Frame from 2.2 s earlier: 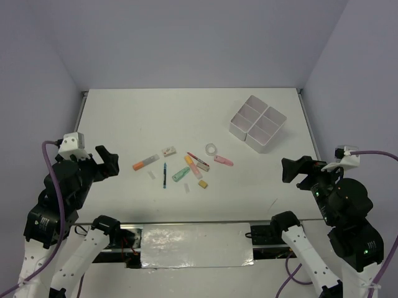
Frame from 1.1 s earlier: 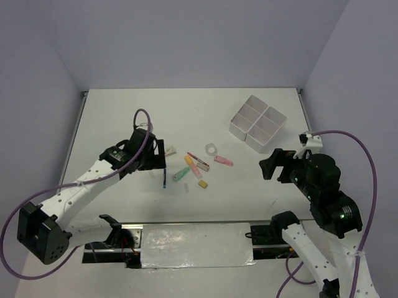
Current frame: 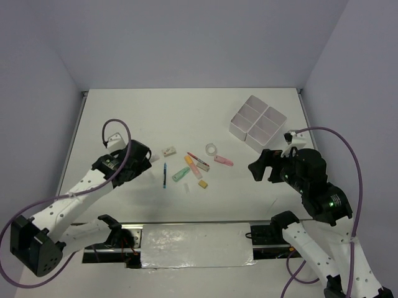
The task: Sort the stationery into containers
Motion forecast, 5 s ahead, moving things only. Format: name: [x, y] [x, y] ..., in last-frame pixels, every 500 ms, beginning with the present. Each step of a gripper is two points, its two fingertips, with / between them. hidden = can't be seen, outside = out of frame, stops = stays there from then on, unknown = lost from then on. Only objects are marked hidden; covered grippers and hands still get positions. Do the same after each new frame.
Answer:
clear pen cap: [151, 174] [151, 174] hidden hidden hidden hidden hidden [184, 166] hidden hidden hidden
robot's left gripper: [124, 176]/[143, 164] [99, 168]/[119, 154] [120, 174]/[139, 164] [139, 179]/[155, 167] [145, 181]/[154, 174] [148, 177]/[152, 174] [150, 178]/[152, 177] [180, 167]/[182, 169] [194, 174]/[195, 176] stops
robot's right gripper: [249, 165]/[269, 164] [244, 158]/[263, 157] [230, 149]/[249, 148] [227, 154]/[244, 152] [227, 158]/[244, 155] [228, 158]/[244, 154] [227, 160]/[242, 155] [209, 159]/[223, 157] [194, 159]/[205, 158] [189, 168]/[199, 166] [191, 170]/[195, 169]

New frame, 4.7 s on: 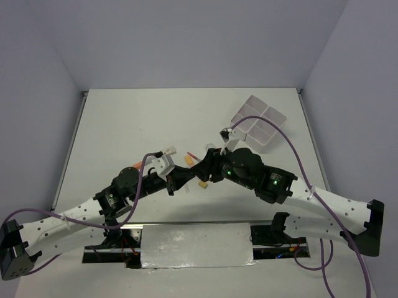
clear pen cap: hidden hidden hidden hidden [223, 176] [218, 178] [214, 179] [213, 175] [213, 171] hidden hidden
robot's left gripper: [193, 171]/[194, 174] [192, 171]/[193, 174] [183, 157]/[195, 177] [179, 150]/[185, 162] [202, 154]/[201, 163] [204, 163]/[198, 177] [210, 171]/[205, 182] [210, 171]/[206, 181] [212, 171]/[211, 174] [202, 172]/[203, 175] [137, 146]/[140, 146]
robot's right gripper: [191, 169]/[199, 167] [192, 170]/[192, 170] [192, 168]/[192, 168] [223, 168]/[223, 167] [225, 176]/[225, 174] [223, 182]/[223, 181] [214, 175]/[214, 174] [210, 171]/[210, 170] [212, 172]/[212, 166] [211, 176]/[217, 151] [189, 155]/[207, 149]

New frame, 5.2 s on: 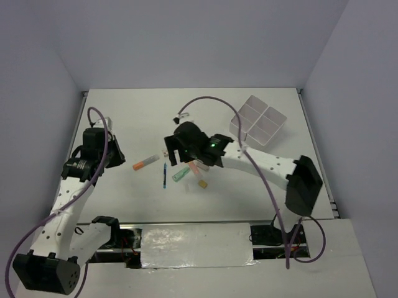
blue pen: [165, 175] [165, 175] [165, 175] [165, 178] [186, 173] [197, 181] [207, 190] [207, 193] [201, 191] [201, 189] [199, 188]
clear pen cap: hidden hidden hidden hidden [136, 150] [154, 163] [171, 176] [181, 184] stops
robot's left gripper: [120, 156]/[123, 156] [109, 155]/[112, 154] [110, 154]/[113, 153] [106, 154]/[109, 153] [132, 152]/[134, 152] [159, 161]/[159, 162] [174, 176]/[175, 178] [177, 182]/[177, 184] stops
robot's right gripper: [171, 158]/[190, 152] [162, 173]/[174, 169] [163, 176]/[169, 174] [165, 179]/[165, 179] [186, 171]/[186, 171] [208, 180]/[208, 180] [213, 193]/[213, 193] [210, 193]/[210, 193] [204, 190]/[204, 190] stops

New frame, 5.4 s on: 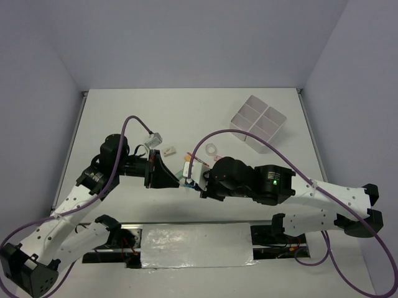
clear pen cap: [182, 184] [183, 185] [185, 185] [186, 184] [187, 183] [188, 184] [190, 184] [192, 184] [192, 184] [192, 183] [189, 181]
robot's left gripper: [179, 183]/[179, 185] [180, 185]/[180, 187] [181, 183]/[181, 185] [183, 182]/[183, 183] [183, 180]/[183, 182] [186, 182]/[186, 184] [188, 182]/[188, 184] [190, 182]/[191, 183] [190, 181]/[190, 183] [190, 181]/[191, 183] [184, 176]/[185, 178]
robot's right gripper: [200, 188]/[200, 188] [200, 189]/[200, 189] [201, 188]/[201, 188] [202, 187]/[202, 187] [203, 186]/[203, 186] [204, 187]/[204, 187] [206, 187]/[206, 187] [207, 187]/[207, 187] [202, 185]/[202, 182] [192, 187]/[197, 164] [198, 192]/[203, 170]

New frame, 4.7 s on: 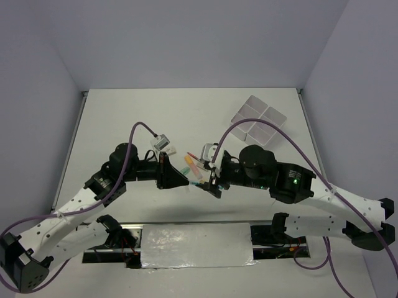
blue pen: [201, 184] [200, 183] [199, 182] [200, 182] [201, 181] [201, 181] hidden hidden [214, 132] [246, 91] [243, 100]
clear pen cap: [191, 183] [188, 181] [188, 180] [188, 180] [190, 178] [191, 176] hidden hidden [205, 120] [243, 76] [241, 84]
robot's left gripper: [187, 180]/[188, 181] [184, 177]/[185, 179] [183, 176]/[183, 177] [183, 176]/[184, 178] [186, 178]/[187, 179] [188, 174]/[189, 175] [188, 172]/[189, 173] [171, 146]/[184, 159] [126, 148]/[147, 155] [127, 164]/[146, 175] [135, 156]/[154, 165]
robot's right gripper: [196, 185]/[202, 162] [198, 191]/[203, 170] [202, 187]/[204, 181] [203, 185]/[203, 184] [205, 188]/[205, 186] [205, 186]/[205, 185] [203, 186]/[203, 184] [186, 174]/[186, 173] [233, 107]/[234, 107] [245, 82]/[246, 81] [244, 96]/[245, 95]

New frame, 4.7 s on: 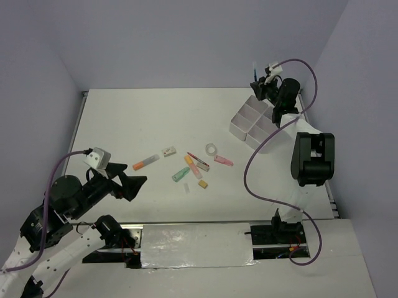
blue pen: [256, 81] [234, 113] [213, 143] [207, 151] [200, 157] [198, 160] [198, 165] [197, 167] [201, 154] [235, 113] [253, 91]
clear pen cap: [254, 66] [232, 97] [212, 126] [204, 134] [196, 140] [194, 144] [194, 149] [195, 151] [200, 139] [235, 99] [254, 76]
robot's left gripper: [127, 165]/[146, 176] [162, 140]/[178, 147] [180, 124]/[188, 137] [191, 133]/[196, 148] [196, 139]/[198, 147] [198, 146]/[198, 148] [198, 151]/[198, 154] [198, 154]/[199, 156] [191, 139]/[198, 159] [138, 145]/[157, 155] [141, 164]/[159, 177]
robot's right gripper: [251, 84]/[252, 83] [225, 108]/[225, 108] [204, 152]/[205, 150] [198, 164]/[198, 163] [192, 166]/[192, 165] [189, 168]/[189, 164] [189, 166]/[189, 164] [189, 167]/[189, 166] [189, 156]/[190, 154] [239, 102]/[240, 101] [252, 83]/[253, 82]

